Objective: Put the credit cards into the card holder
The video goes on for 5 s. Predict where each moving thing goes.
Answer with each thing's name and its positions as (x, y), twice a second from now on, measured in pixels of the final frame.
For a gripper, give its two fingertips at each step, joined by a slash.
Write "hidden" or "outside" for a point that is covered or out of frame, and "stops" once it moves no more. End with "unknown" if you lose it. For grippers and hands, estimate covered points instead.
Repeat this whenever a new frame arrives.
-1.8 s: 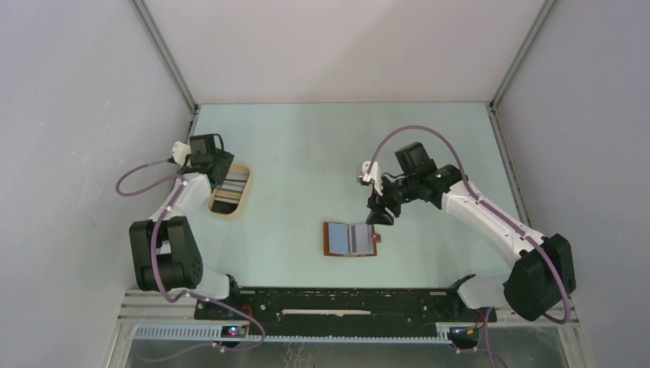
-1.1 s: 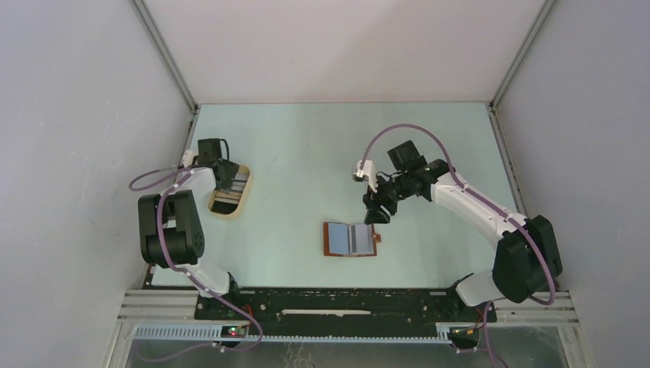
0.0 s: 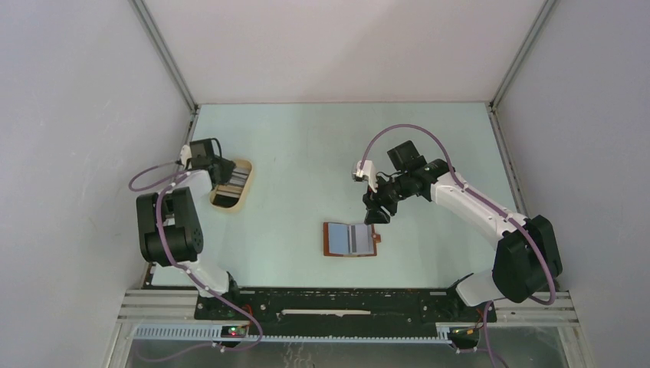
white card with black stripe: (235, 180) (237, 176) (239, 174) (239, 174) (239, 174) (239, 174) (239, 174) (240, 171) stops
robot's left gripper: (231, 174)/(234, 167) (238, 168)/(241, 160) (221, 162)/(232, 146) (226, 193)/(234, 172) (227, 190)/(234, 171) (228, 181)/(234, 165) (232, 178)/(236, 162) (234, 172)/(238, 158) (234, 167)/(237, 155) (234, 166)/(236, 157) (233, 167)/(234, 163)

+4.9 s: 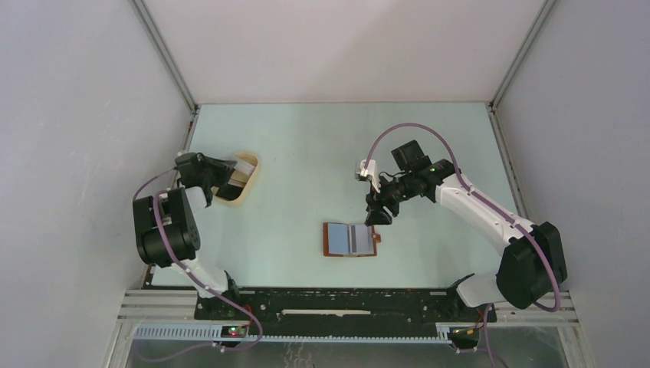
white card with black stripe: (241, 168) (240, 169) (238, 173) (236, 174) (269, 183) (326, 199) (354, 209) (358, 210) (360, 212) (364, 218) (365, 226)
robot's left gripper: (233, 167)/(235, 163) (233, 170)/(233, 170) (228, 177)/(228, 177) (226, 180)/(226, 180) (263, 168)/(263, 168) (333, 194)/(333, 194) (349, 204)/(349, 204) (353, 205)/(353, 205) (356, 206)/(356, 206) (355, 205)/(356, 207) (312, 189)/(327, 205)
robot's right gripper: (366, 223)/(367, 211) (366, 223)/(367, 211) (366, 224)/(367, 212) (366, 226)/(367, 213) (367, 226)/(367, 213) (373, 221)/(371, 203) (363, 215)/(362, 205) (359, 211)/(359, 207) (360, 209)/(360, 207) (362, 209)/(362, 209) (371, 222)/(371, 222)

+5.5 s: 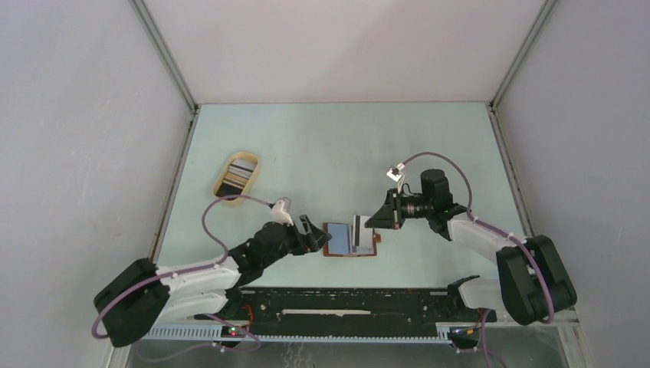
white card with black stripe: (363, 231) (363, 231) (367, 225) (375, 222) (381, 228) (380, 215) (379, 218) (379, 218) (378, 219) (377, 221) (365, 226)
brown card holder with blue sleeves: (350, 239) (350, 239) (355, 238) (365, 235) (374, 232) stops
robot's left gripper: (311, 237)/(329, 234) (322, 237)/(333, 233) (333, 238)/(334, 238) (348, 233)/(348, 233) (355, 228)/(356, 228) (344, 222)/(353, 220) (350, 222)/(361, 230) (357, 216)/(366, 229) (368, 207)/(372, 214) (374, 216)/(374, 216) (360, 220)/(360, 220)
robot's right gripper: (365, 224)/(365, 224) (364, 224)/(364, 224) (367, 221)/(367, 221) (378, 219)/(378, 219) (383, 221)/(383, 221) (383, 208)/(383, 208) (382, 209)/(382, 209) (382, 210)/(382, 210) (379, 214)/(379, 214) (378, 214)/(378, 214) (390, 214)/(392, 202)

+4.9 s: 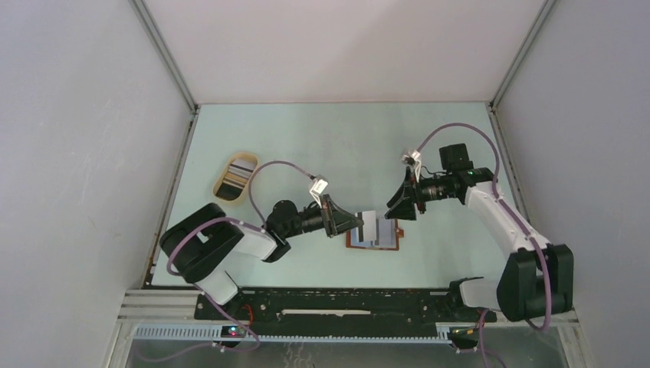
robot's right gripper: (386, 215)/(388, 205) (383, 243)/(381, 229) (386, 237)/(385, 232) stops

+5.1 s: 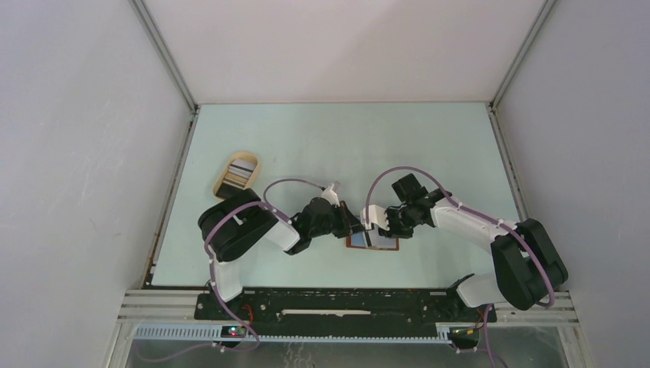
robot's right gripper: (389, 237)/(388, 233) (389, 238)/(388, 233) (389, 238)/(388, 232) (389, 238)/(388, 232) (389, 238)/(388, 232) (389, 238)/(388, 232) (387, 237)/(386, 229) (366, 244)/(366, 244) (364, 237)/(364, 237) stops

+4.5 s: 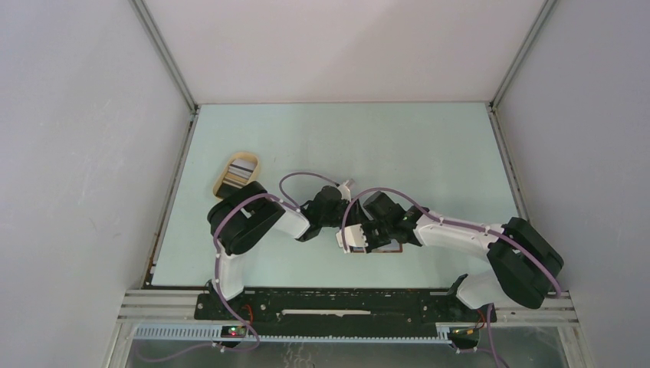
robot's left gripper: (374, 232)/(377, 231) (374, 232)/(378, 230) (374, 231)/(378, 230) (373, 231)/(378, 230) (373, 231)/(377, 230) (373, 231)/(378, 229) (373, 230)/(378, 229) (365, 234)/(371, 233) (348, 209)/(356, 214) (285, 185)/(312, 191) (238, 171)/(258, 158)
robot's right gripper: (367, 237)/(367, 237) (370, 236)/(370, 236) (375, 235)/(375, 235) (380, 233)/(380, 233) (367, 238)/(367, 238) (370, 236)/(370, 236) (375, 234)/(375, 234) (383, 230)/(383, 230) (382, 231)/(384, 210) (373, 232)/(375, 206) (364, 222)/(365, 200)

